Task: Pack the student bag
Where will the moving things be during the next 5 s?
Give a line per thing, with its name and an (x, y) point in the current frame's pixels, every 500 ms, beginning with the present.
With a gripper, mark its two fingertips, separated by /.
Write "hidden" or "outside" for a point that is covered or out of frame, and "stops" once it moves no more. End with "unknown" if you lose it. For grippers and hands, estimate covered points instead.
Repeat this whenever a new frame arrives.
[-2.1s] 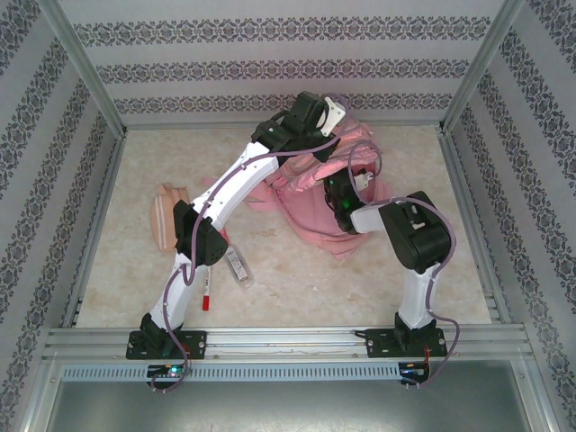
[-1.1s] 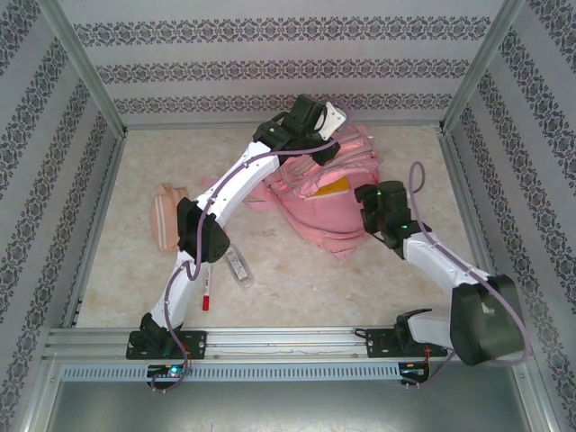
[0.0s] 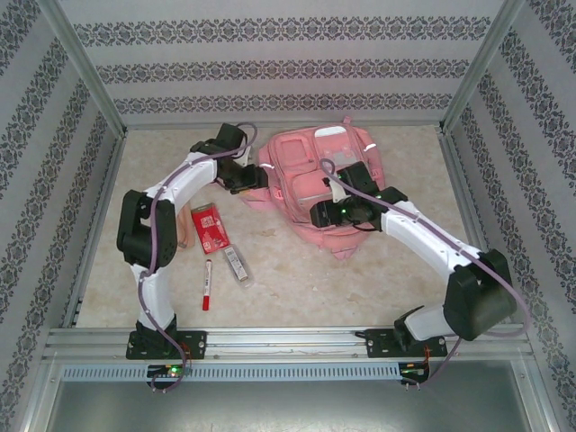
pink backpack: (323, 186) (325, 185) (326, 182) (327, 179) (323, 175) (310, 167) (303, 163) stops
robot's left gripper: (250, 190)/(265, 187) (259, 188)/(271, 185) (264, 218)/(276, 216) (263, 183)/(277, 181) (264, 191)/(276, 187) (266, 193)/(266, 193) (270, 206)/(270, 206) (277, 197)/(277, 197) (277, 198)/(277, 198) (276, 200)/(276, 200) (270, 200)/(270, 200)
robot's right gripper: (314, 217)/(332, 214) (314, 224)/(332, 223) (339, 215)/(355, 219) (329, 215)/(347, 214) (308, 221)/(325, 217) (320, 216)/(332, 215) (321, 200)/(336, 200) (293, 231)/(308, 229) (292, 211)/(301, 210) (296, 211)/(296, 211) (313, 214)/(313, 214)

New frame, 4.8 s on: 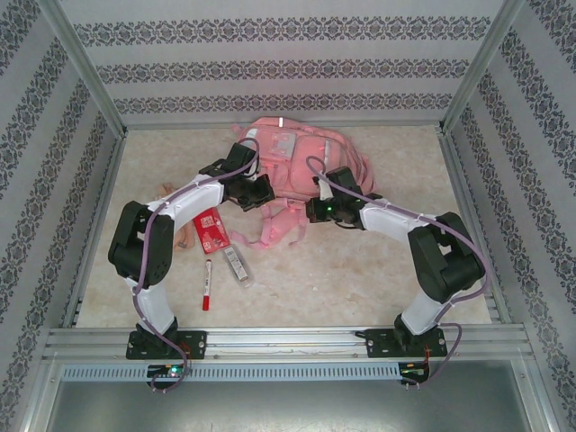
pink backpack: (303, 162) (302, 162) (302, 161) (302, 161) (301, 161) (300, 163) (303, 168) (310, 174) (315, 179) (320, 183) (315, 173)
robot's left gripper: (272, 199)/(272, 199) (271, 202)/(271, 202) (272, 199)/(272, 199) (270, 200)/(270, 200) (269, 200)/(269, 200) (262, 200)/(262, 200) (255, 186)/(255, 186) (254, 175)/(264, 172) (264, 205)/(274, 199) (277, 202)/(277, 202) (262, 178)/(262, 178)
robot's right gripper: (308, 211)/(308, 211) (290, 216)/(300, 214) (289, 207)/(298, 207) (280, 211)/(291, 209) (289, 206)/(289, 206) (311, 213)/(311, 213) (319, 221)/(319, 221) (291, 226)/(291, 226) (285, 230)/(285, 230) (296, 233)/(296, 233) (322, 233)/(322, 233)

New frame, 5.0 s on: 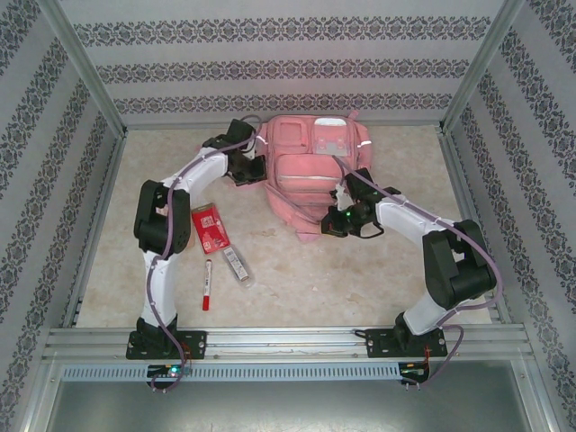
pink backpack: (315, 173) (304, 176) (313, 176) (322, 175) (330, 175) (325, 191) (327, 191) (328, 189) (327, 187) stops
robot's left gripper: (263, 179)/(263, 179) (241, 195)/(251, 191) (256, 212)/(260, 209) (258, 200)/(258, 200) (267, 178)/(270, 178) (248, 179)/(259, 176) (263, 214)/(276, 210) (270, 212)/(270, 212) (265, 205)/(265, 205) (271, 205)/(278, 202) (248, 176)/(261, 174)
robot's right gripper: (322, 233)/(322, 233) (282, 225)/(282, 225) (274, 231)/(274, 231) (309, 231)/(309, 231) (316, 236)/(316, 236) (285, 237)/(285, 237) (283, 240)/(283, 240) (290, 241)/(290, 241) (340, 252)/(340, 252) (349, 233)/(361, 236) (289, 205)/(307, 201)

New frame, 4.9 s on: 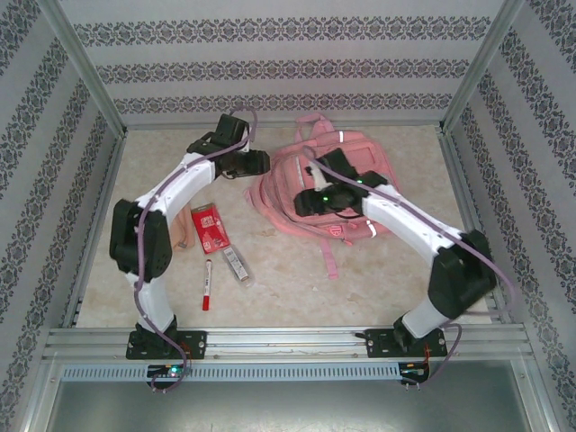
pink backpack: (325, 185) (328, 185) (329, 195) (331, 204) (335, 213) (336, 214) (335, 213) (327, 205) (319, 200) (314, 198) (314, 200)
robot's left gripper: (251, 169)/(266, 167) (250, 203)/(259, 201) (270, 230)/(278, 229) (276, 203)/(291, 217) (307, 181)/(310, 207) (313, 198)/(309, 223) (311, 215)/(311, 216) (298, 201)/(298, 202) (290, 190)/(290, 191) (289, 192)/(290, 193) (288, 194)/(288, 195)
robot's right gripper: (300, 207)/(318, 204) (288, 200)/(305, 195) (304, 199)/(305, 199) (318, 199)/(318, 199) (326, 216)/(326, 216) (325, 218)/(325, 218) (321, 211)/(331, 197) (380, 192)/(394, 194) (369, 207)/(380, 197) (366, 195)/(371, 185) (364, 193)/(367, 184)

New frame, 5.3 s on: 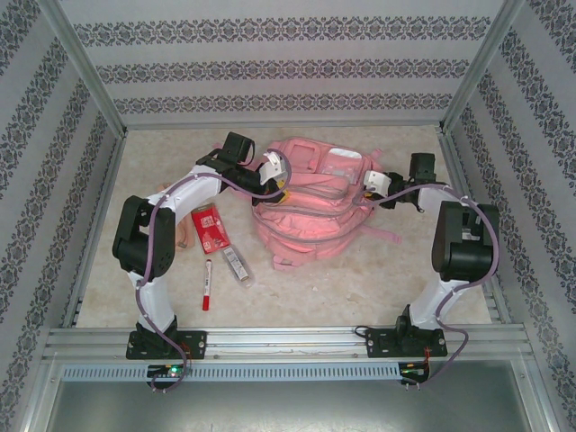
robot's right gripper: (365, 191)/(366, 187) (369, 191)/(369, 190) (363, 199)/(363, 199) (357, 199)/(369, 185) (376, 184)/(380, 194) (364, 186)/(364, 195) (361, 190)/(360, 198) (362, 193)/(362, 193) (363, 191)/(363, 191) (348, 205)/(348, 205) (351, 201)/(351, 201)

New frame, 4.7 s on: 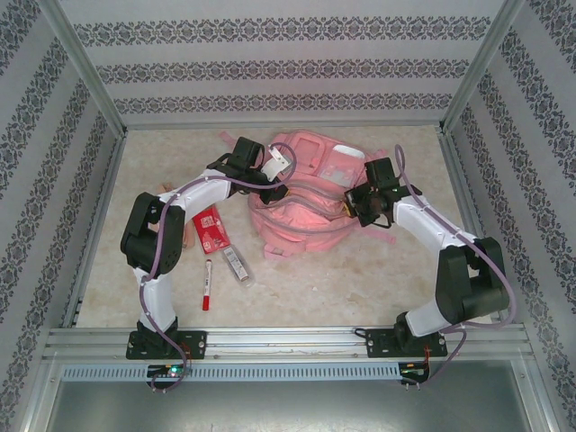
pink backpack: (311, 193) (314, 191) (315, 183) (307, 183) stops
robot's left gripper: (287, 191)/(288, 191) (292, 189)/(293, 189) (297, 181)/(298, 181) (299, 185)/(309, 196) (309, 152)/(332, 154) (306, 175)/(328, 174) (305, 176)/(327, 172) (302, 176)/(328, 177) (303, 177)/(326, 180) (295, 191)/(313, 193) (296, 194)/(313, 195)
robot's right gripper: (345, 208)/(345, 208) (358, 193)/(358, 193) (359, 158)/(359, 158) (352, 163)/(352, 163) (351, 169)/(351, 169) (351, 180)/(351, 180) (352, 192)/(352, 192) (351, 192)/(356, 197) (365, 184)/(374, 188) (357, 187)/(361, 191) (355, 192)/(359, 196)

